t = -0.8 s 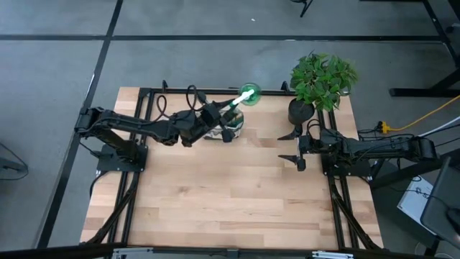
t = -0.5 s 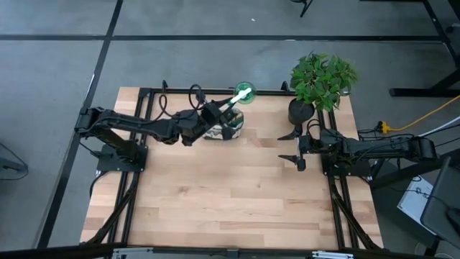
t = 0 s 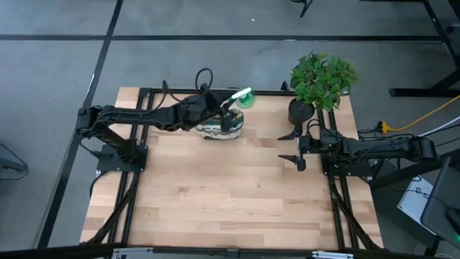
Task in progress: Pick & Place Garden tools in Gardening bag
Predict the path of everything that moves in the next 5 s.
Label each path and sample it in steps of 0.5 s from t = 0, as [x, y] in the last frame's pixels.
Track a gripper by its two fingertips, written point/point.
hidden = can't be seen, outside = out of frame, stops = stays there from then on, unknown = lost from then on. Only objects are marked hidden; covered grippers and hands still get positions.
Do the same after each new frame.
green spray bottle: [244, 98] [242, 100] [220, 107] [218, 111] [215, 114] [214, 116] [216, 115] [218, 114] [217, 117] [214, 122] [211, 128]
patterned gardening bag: [221, 124] [221, 124] [221, 124] [221, 124] [221, 124] [221, 124] [221, 124] [221, 123] [218, 124] [215, 127] [213, 131]
robot's left gripper: [235, 96]/[236, 99] [233, 98]/[234, 101] [211, 104]/[212, 107] [195, 100]/[197, 102] [203, 108]/[205, 111] [209, 117]/[210, 120] [207, 115]/[208, 117] [213, 122]/[213, 125] [216, 123]/[215, 126] [210, 125]/[211, 128] [205, 125]/[206, 127]

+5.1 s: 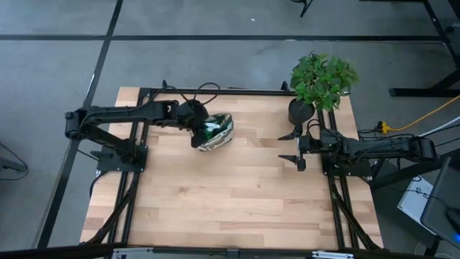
robot's left gripper: [206, 126]/[207, 128] [214, 127]/[215, 131] [209, 116]/[211, 124] [208, 115]/[210, 123] [201, 117]/[202, 125] [190, 121]/[191, 129] stops

